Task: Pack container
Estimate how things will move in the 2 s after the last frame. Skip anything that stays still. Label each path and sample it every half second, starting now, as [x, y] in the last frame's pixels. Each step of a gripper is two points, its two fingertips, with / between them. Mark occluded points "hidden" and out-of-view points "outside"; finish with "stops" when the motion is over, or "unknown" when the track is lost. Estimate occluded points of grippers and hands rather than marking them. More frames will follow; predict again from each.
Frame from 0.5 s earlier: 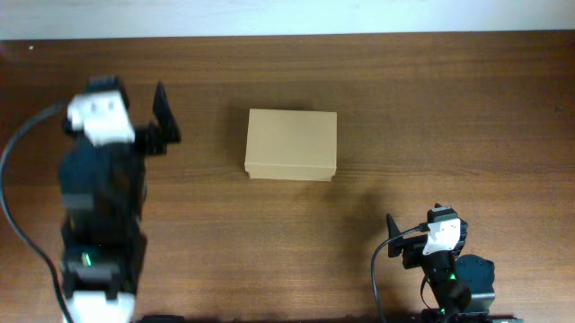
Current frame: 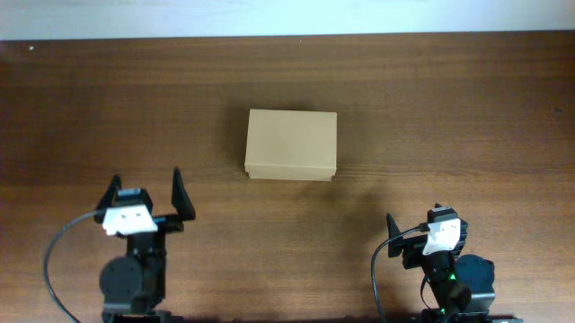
robot's left gripper: [119, 178]/[173, 171] [128, 195]/[179, 188] [136, 203]/[185, 196] stops

